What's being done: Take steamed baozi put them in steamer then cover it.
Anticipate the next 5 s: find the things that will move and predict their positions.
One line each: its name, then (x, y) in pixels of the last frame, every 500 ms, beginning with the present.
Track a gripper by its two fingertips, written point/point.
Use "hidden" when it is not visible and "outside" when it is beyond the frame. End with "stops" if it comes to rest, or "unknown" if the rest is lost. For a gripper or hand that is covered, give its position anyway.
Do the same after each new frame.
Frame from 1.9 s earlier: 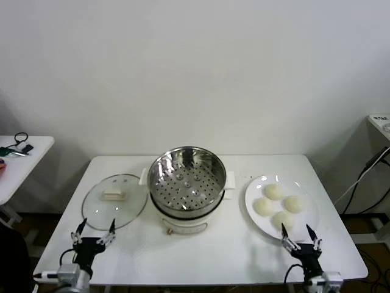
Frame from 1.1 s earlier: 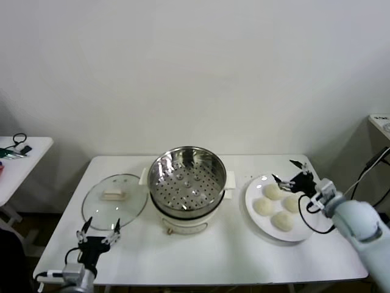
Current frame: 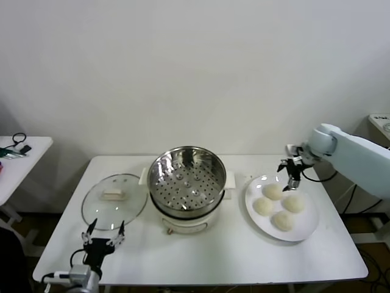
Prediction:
white baozi: (274, 192) (274, 192) (272, 192) (270, 181) (252, 166) (211, 148) (203, 155) (194, 163) (190, 166) stops
robot's right gripper: (275, 171)/(280, 191) (271, 178)/(275, 196) (272, 181)/(275, 199) (271, 180)/(274, 194) (243, 139)/(251, 153) (197, 148)/(214, 156) (186, 160)/(203, 163) (182, 164)/(199, 167) (179, 163)/(199, 167) (208, 140)/(229, 152) (263, 167)/(274, 188)

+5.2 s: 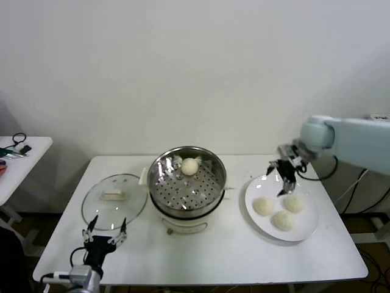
white baozi: (264, 206) (264, 206) (264, 206) (264, 197) (231, 164) (185, 161) (172, 174) (171, 180) stops
robot's right gripper: (267, 181)/(276, 202) (265, 192)/(269, 212) (261, 196)/(263, 214) (260, 186)/(262, 200) (221, 148)/(223, 163) (176, 160)/(178, 175) (169, 172)/(171, 187) (168, 170)/(170, 191) (208, 158)/(214, 180) (269, 182)/(276, 205) (281, 201)/(288, 223)

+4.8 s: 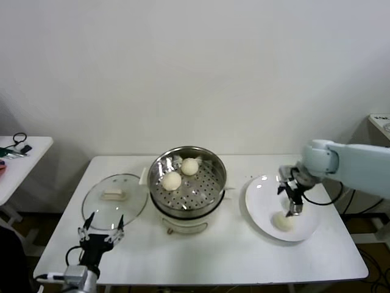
white baozi: (283, 221) (283, 221) (273, 195) (263, 170) (247, 154) (206, 178) (189, 191) (187, 196) stops
robot's right gripper: (279, 197)/(286, 220) (282, 205)/(288, 227) (281, 210)/(284, 228) (275, 184)/(282, 201) (226, 142)/(242, 156) (184, 177)/(205, 184) (177, 195)/(197, 201) (177, 189)/(200, 196) (236, 153)/(253, 170) (288, 174)/(298, 194) (295, 191)/(301, 211)

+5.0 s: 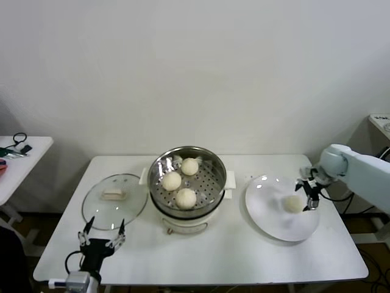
white baozi: (294, 204) (294, 204) (288, 187) (252, 170) (208, 159) (207, 167) (206, 175) (205, 181) stops
robot's left gripper: (93, 218)/(122, 220) (94, 217)/(123, 220) (96, 215)/(125, 219) (98, 213)/(126, 217) (94, 214)/(123, 217) (94, 213)/(123, 216) (95, 212)/(123, 215) (92, 211)/(121, 214) (91, 205)/(120, 208) (89, 198)/(118, 202) (84, 197)/(113, 202)
robot's right gripper: (295, 191)/(301, 211) (293, 195)/(297, 212) (292, 187)/(295, 204) (248, 146)/(251, 163) (204, 156)/(208, 174) (204, 169)/(208, 186) (204, 172)/(209, 190) (205, 152)/(209, 174) (223, 110)/(212, 129) (270, 121)/(251, 133) (295, 185)/(272, 190)

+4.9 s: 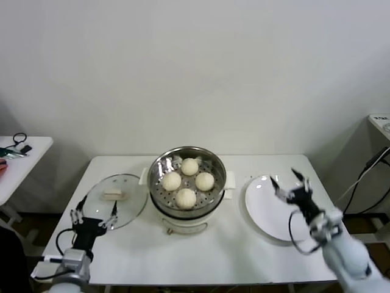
glass lid with white handle: (115, 201) (115, 201) (115, 201) (115, 201) (115, 201) (112, 199) (108, 195) (109, 190) (126, 177) (144, 165) (182, 168)
robot's left gripper: (86, 197)/(115, 202) (72, 191)/(99, 200) (90, 192)/(103, 204) (104, 190)/(110, 202) (108, 183)/(112, 196) (109, 183)/(111, 193) (108, 187)/(109, 189) (96, 173)/(97, 175) (88, 149)/(89, 150) (131, 146)/(132, 148) (170, 149)/(171, 150)
robot's right gripper: (293, 171)/(271, 178) (297, 210)/(274, 213) (299, 219)/(274, 220) (303, 225)/(278, 224) (308, 228)/(282, 227) (309, 230)/(283, 229) (308, 228)/(282, 227) (310, 225)/(283, 224) (310, 221)/(284, 221) (314, 217)/(287, 216) (318, 216)/(291, 215)

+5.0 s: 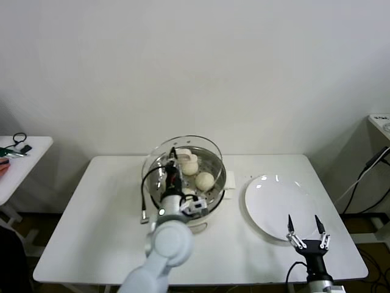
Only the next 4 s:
glass lid with white handle: (182, 168) (188, 175) (187, 177) stops
robot's left gripper: (170, 149)/(171, 150) (181, 155)/(182, 156) (182, 158)/(183, 160) (183, 161)/(183, 162) (183, 157)/(184, 163) (176, 155)/(182, 171) (142, 151)/(161, 166) (99, 187)/(126, 194) (97, 213)/(123, 217)

